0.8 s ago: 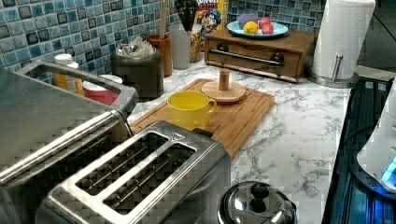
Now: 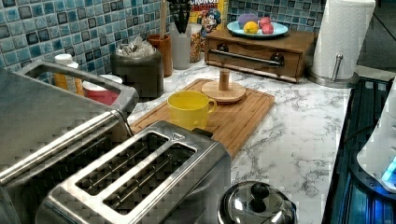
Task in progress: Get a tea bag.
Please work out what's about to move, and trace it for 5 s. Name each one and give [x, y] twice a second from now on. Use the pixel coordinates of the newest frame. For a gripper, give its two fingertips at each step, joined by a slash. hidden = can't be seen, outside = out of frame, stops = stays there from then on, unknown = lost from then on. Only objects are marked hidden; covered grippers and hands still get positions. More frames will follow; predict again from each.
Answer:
white tea bag: [137, 44] [137, 44] [137, 44] [137, 44] [137, 44] [137, 44] [137, 44] [137, 44] [136, 44] [136, 40] [136, 20]
black robot gripper: [179, 33]/[184, 33] [167, 32]/[181, 33] [154, 31]/[178, 34] [141, 30]/[173, 33] [126, 23]/[157, 27] [124, 24]/[155, 27] [128, 30]/[157, 32] [131, 36]/[148, 37] [134, 39]/[139, 39] [135, 34]/[138, 35] [134, 14]/[137, 14]

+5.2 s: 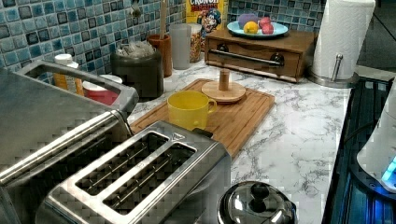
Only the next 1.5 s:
white tea bag: [136, 11] [144, 5] [159, 26] [173, 51]
black robot gripper: [134, 4]/[137, 5] outside [158, 17]/[161, 17] [172, 42]/[176, 43]

